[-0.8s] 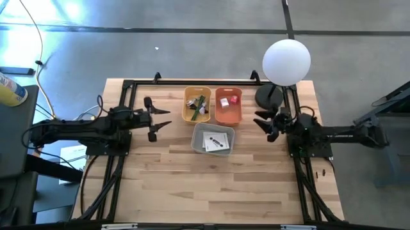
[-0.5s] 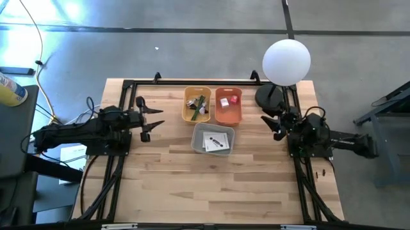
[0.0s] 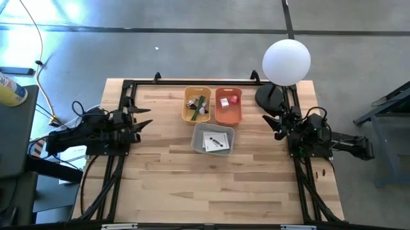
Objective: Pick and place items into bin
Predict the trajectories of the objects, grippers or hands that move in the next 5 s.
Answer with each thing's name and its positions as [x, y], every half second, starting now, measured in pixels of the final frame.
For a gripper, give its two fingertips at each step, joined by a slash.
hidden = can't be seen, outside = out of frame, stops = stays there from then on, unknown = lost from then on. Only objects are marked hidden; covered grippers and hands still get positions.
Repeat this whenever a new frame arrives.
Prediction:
robot's left gripper: [151, 111]/[153, 119] [157, 119]/[158, 128] [158, 117]/[160, 125] [162, 126]/[162, 134] stops
robot's right gripper: [263, 115]/[264, 109] [262, 116]/[262, 110] [261, 118]/[261, 112] [258, 125]/[258, 119] [259, 122]/[261, 116] [258, 132]/[258, 125] stops

